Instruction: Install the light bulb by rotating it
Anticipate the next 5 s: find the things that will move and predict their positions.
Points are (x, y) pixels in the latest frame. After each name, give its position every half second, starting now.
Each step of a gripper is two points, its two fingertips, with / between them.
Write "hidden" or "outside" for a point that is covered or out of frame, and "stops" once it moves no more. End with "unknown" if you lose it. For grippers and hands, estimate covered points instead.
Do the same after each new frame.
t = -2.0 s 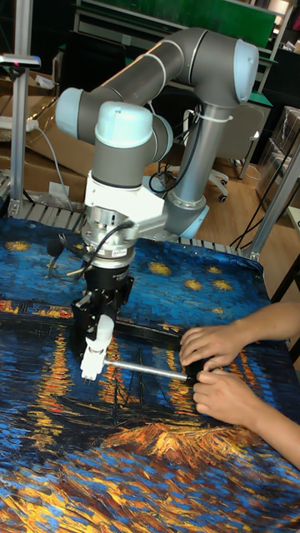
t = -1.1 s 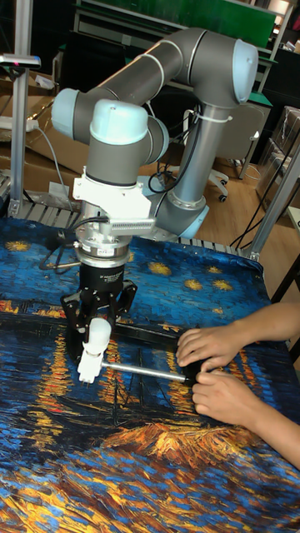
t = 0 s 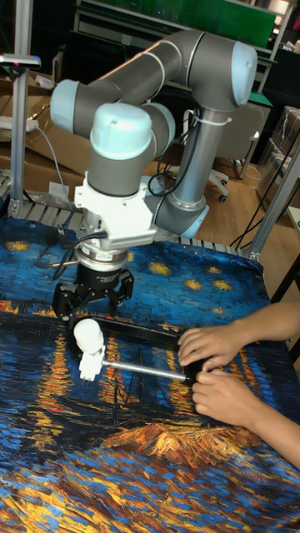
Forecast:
black two-finger gripper: (67, 330)/(113, 316) (76, 314)/(116, 303) (85, 299)/(119, 289) (86, 309)/(118, 296) (87, 322)/(116, 305) (83, 329)/(113, 311) (76, 332)/(109, 315) (70, 335)/(104, 319) (71, 338)/(103, 323) (74, 340)/(102, 326) (76, 342)/(102, 329)

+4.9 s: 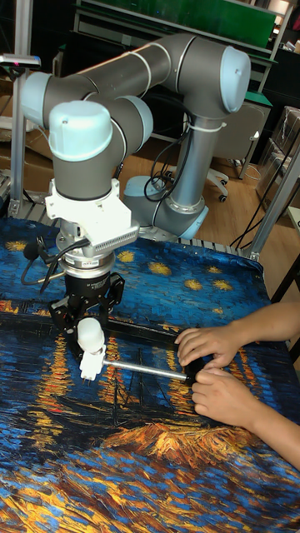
white light bulb: (91, 336) (93, 336) (94, 336) (96, 337) (97, 339) (98, 339) (98, 338) (98, 337) (98, 335) (98, 334) (99, 332)
black two-finger gripper: (76, 342)/(102, 329) (78, 341)/(104, 330) (80, 341)/(106, 331) (82, 341)/(109, 332) (83, 341)/(111, 334) (83, 342)/(112, 335) (84, 340)/(112, 335) (84, 339)/(112, 335) (84, 338)/(112, 335) (84, 336)/(113, 333) (85, 334)/(113, 332)

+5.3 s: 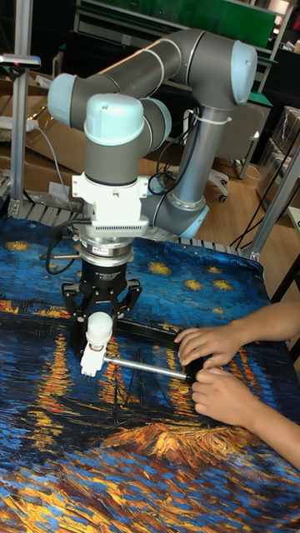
white light bulb: (99, 331) (99, 333) (100, 335) (100, 337) (101, 337) (101, 336) (102, 337) stops
black two-finger gripper: (85, 333)/(113, 331) (85, 335)/(114, 330) (85, 338)/(114, 329) (84, 340)/(114, 328) (85, 341)/(114, 326) (86, 342)/(113, 325) (86, 343)/(113, 324) (88, 345)/(112, 323) (91, 346)/(113, 324) (96, 348)/(114, 326) (98, 348)/(114, 327)

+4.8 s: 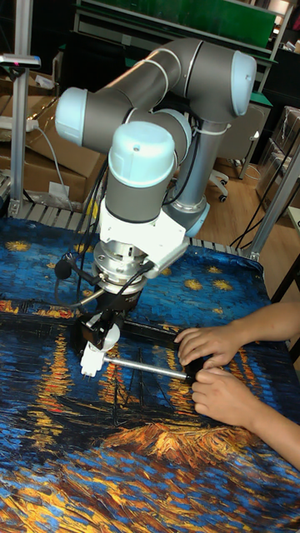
white light bulb: (105, 337) (104, 336) (102, 335) (101, 335) (100, 333) (98, 332) (100, 334) (103, 336) (101, 335) (100, 334) (98, 331)
black two-finger gripper: (98, 348)/(115, 327) (97, 345)/(113, 328) (94, 343)/(113, 329) (91, 340)/(114, 330) (88, 337)/(113, 330) (85, 333)/(112, 329) (88, 336)/(115, 331) (90, 338)/(117, 333) (89, 337)/(116, 332) (87, 335)/(115, 330) (85, 332)/(113, 328)

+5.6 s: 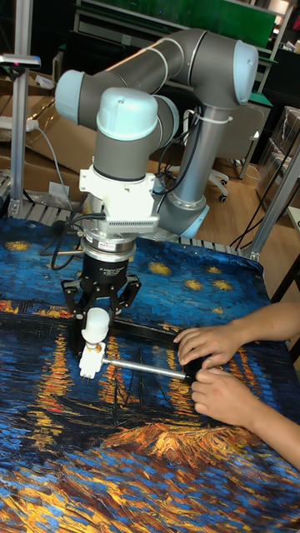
white light bulb: (96, 327) (98, 326) (98, 328) (97, 330) (97, 332) (97, 332) (97, 332) (98, 332) (98, 334) stops
black two-finger gripper: (83, 328)/(110, 325) (85, 327)/(113, 324) (85, 330)/(113, 326) (85, 332)/(112, 328) (84, 333)/(112, 329) (85, 333)/(112, 329) (85, 333)/(112, 329) (85, 333)/(112, 329) (86, 336)/(112, 330) stops

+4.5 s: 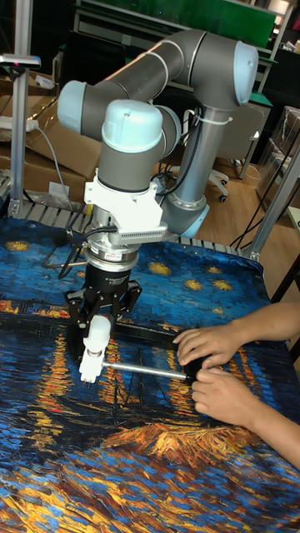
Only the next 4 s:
black two-finger gripper: (85, 337)/(111, 331) (85, 338)/(111, 332) (84, 338)/(111, 333) (83, 337)/(110, 334) (81, 336)/(109, 336) (74, 336)/(115, 335) (67, 336)/(120, 334) (69, 338)/(116, 329) (72, 340)/(110, 322)

